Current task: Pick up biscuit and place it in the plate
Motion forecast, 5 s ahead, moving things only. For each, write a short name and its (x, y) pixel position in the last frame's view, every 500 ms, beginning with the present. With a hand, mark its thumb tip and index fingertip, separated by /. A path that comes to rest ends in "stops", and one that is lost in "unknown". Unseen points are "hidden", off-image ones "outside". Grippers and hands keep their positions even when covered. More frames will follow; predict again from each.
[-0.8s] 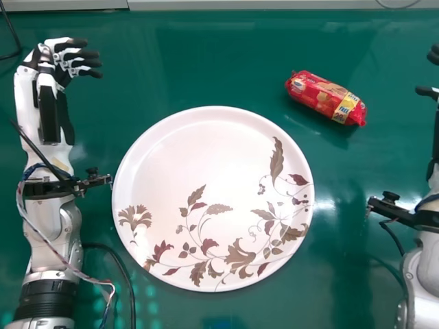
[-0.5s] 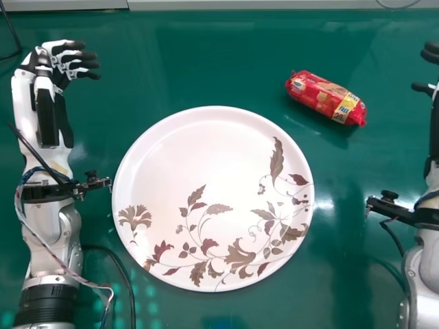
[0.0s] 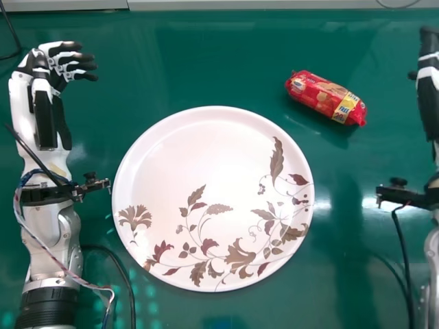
red biscuit packet: (327, 98) (327, 98) (327, 98) (327, 98) (328, 97) (328, 97) (328, 97) (328, 95) (332, 81) (332, 65) (295, 56)
right robot hand: (425, 28)/(431, 33) (376, 12)/(402, 1) (330, 57)/(359, 49) (323, 72)/(351, 64) (315, 88)/(343, 79) (314, 97)/(341, 86) (316, 104)/(343, 88) (320, 106)/(348, 89) (327, 92)/(355, 78) (329, 77)/(356, 64) (292, 72)/(320, 56)

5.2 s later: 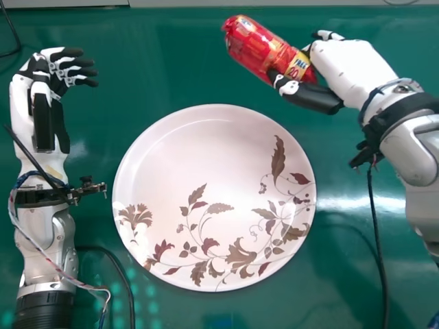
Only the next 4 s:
red biscuit packet: (270, 53) (213, 119) (209, 149) (204, 180) (200, 210) (195, 225) stops
white floral plate: (213, 198) (213, 198) (213, 202) (212, 205) (211, 209) stops
right robot hand: (268, 71)/(296, 53) (215, 136)/(239, 112) (215, 164)/(230, 129) (214, 193)/(220, 146) (213, 221)/(211, 162) (226, 192)/(232, 132) (279, 146)/(279, 102) (331, 100)/(326, 72) (372, 64)/(364, 49)

